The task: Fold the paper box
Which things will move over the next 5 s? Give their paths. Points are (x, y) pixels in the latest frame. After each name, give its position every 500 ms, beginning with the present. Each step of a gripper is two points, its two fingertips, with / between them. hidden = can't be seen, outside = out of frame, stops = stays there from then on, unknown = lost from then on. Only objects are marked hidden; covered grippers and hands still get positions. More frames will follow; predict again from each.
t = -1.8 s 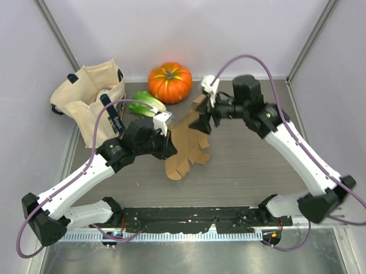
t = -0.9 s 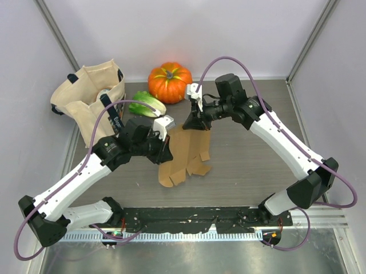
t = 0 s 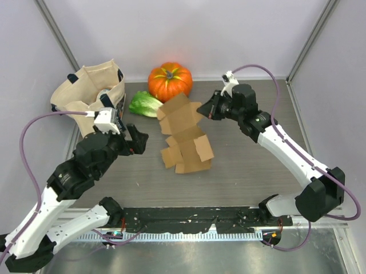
brown cardboard box: (184, 134) (185, 144) (187, 155) (188, 162) (187, 157) (186, 151) (188, 153) (186, 153) (184, 156) (183, 158) (180, 158)
robot's left gripper: (127, 133)/(149, 134) (149, 141)/(168, 142) (159, 139)/(177, 142) (163, 129)/(177, 132) (171, 133)/(172, 133) (168, 133)/(168, 133) (168, 137)/(168, 137) (151, 140)/(162, 137) (175, 123)/(181, 122) (189, 113)/(189, 113) (193, 124)/(193, 123)
robot's right gripper: (199, 110)/(199, 110) (215, 127)/(215, 127) (205, 133)/(205, 133) (199, 131)/(199, 131) (200, 121)/(205, 123) (228, 133)/(234, 140) (214, 150)/(220, 156) (214, 142)/(214, 142) (206, 133)/(206, 133) (200, 134)/(200, 133) (198, 131)/(198, 130)

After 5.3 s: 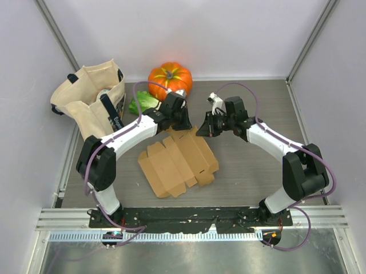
brown cardboard box: (178, 161) (177, 158) (175, 156) (178, 157) (180, 157) (180, 156) (180, 158) (182, 161) (183, 162) (186, 163) (191, 165)
robot's left gripper: (192, 128)/(192, 128) (190, 125)/(191, 124) (195, 128)/(195, 128) (173, 134)/(174, 134) (164, 128)/(164, 128) (169, 131)/(169, 131) (174, 140)/(174, 140) (180, 146)/(182, 146) (180, 150)/(181, 149) (180, 137)/(187, 136) (182, 125)/(188, 127)

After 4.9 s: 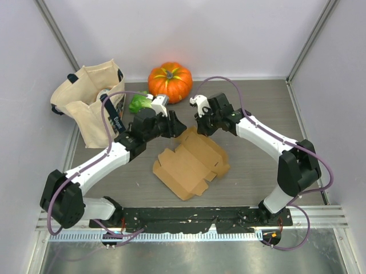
brown cardboard box: (191, 163) (192, 168) (192, 168) (189, 164) (189, 161) (189, 159) (194, 158) (201, 157) (203, 155) (203, 153) (207, 154)
robot's left gripper: (179, 126)/(186, 127) (185, 130)/(190, 132) (186, 131)/(188, 132) (179, 130)/(179, 130) (175, 126)/(175, 126) (175, 127)/(175, 127) (175, 129)/(175, 129) (175, 131)/(178, 132) (154, 132)/(166, 131) (159, 148)/(167, 147) (172, 148)/(180, 148)
robot's right gripper: (198, 132)/(198, 132) (196, 135)/(196, 135) (195, 136)/(195, 136) (199, 121)/(214, 119) (198, 127)/(206, 138) (194, 122)/(196, 134) (192, 125)/(193, 135) (193, 130)/(193, 132) stops

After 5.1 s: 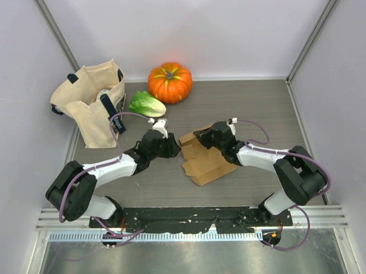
brown cardboard box: (208, 154) (209, 154) (207, 153) (205, 152) (204, 152) (205, 155) (200, 157) (198, 158) (196, 159) stops
robot's left gripper: (173, 148)/(180, 148) (173, 155)/(182, 157) (172, 149)/(181, 150) (176, 149)/(183, 150) (180, 147)/(186, 148) (180, 142)/(183, 142) (178, 140)/(179, 140) (173, 143)/(173, 143) stops
robot's right gripper: (194, 133)/(195, 134) (196, 135)/(196, 135) (192, 129)/(192, 130) (192, 133)/(192, 133) (193, 133)/(193, 134) (195, 134)/(195, 134) (195, 135)/(195, 135) (195, 136)/(204, 144) (211, 140)/(224, 141) (202, 139)/(212, 142) (205, 136)/(205, 136)

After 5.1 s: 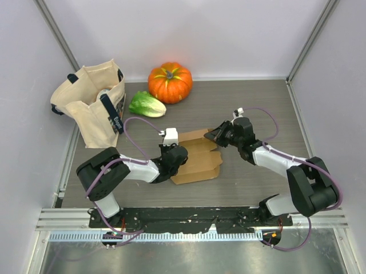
robot's right gripper: (205, 135)/(206, 136) (211, 146)/(217, 147) (217, 146)/(218, 146) (207, 147)/(207, 147) (206, 149)/(208, 150) (218, 165)/(220, 165) (215, 154)/(226, 155) (216, 143)/(220, 143) (217, 143)/(217, 143) (208, 148)/(208, 148) (209, 145)/(217, 145)

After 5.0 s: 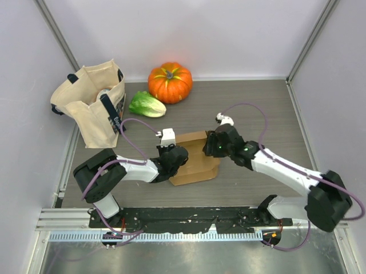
robot's left gripper: (168, 146)/(168, 146) (168, 146)/(168, 146) (168, 146)/(169, 146) (168, 146)/(169, 146) (168, 146)/(169, 146) (168, 146)/(169, 146) (168, 146)/(169, 146) (168, 146)/(169, 146) (164, 150)/(172, 149) (158, 153)/(176, 152) (190, 171)/(205, 185)
robot's right gripper: (205, 149)/(213, 149) (229, 138)/(237, 138) (214, 141)/(221, 137) (209, 145)/(215, 141) (203, 146)/(208, 142) (203, 140)/(206, 138) (205, 139)/(206, 138) (204, 146)/(217, 143) (214, 158)/(227, 158) (211, 165)/(222, 166) (215, 170)/(216, 171)

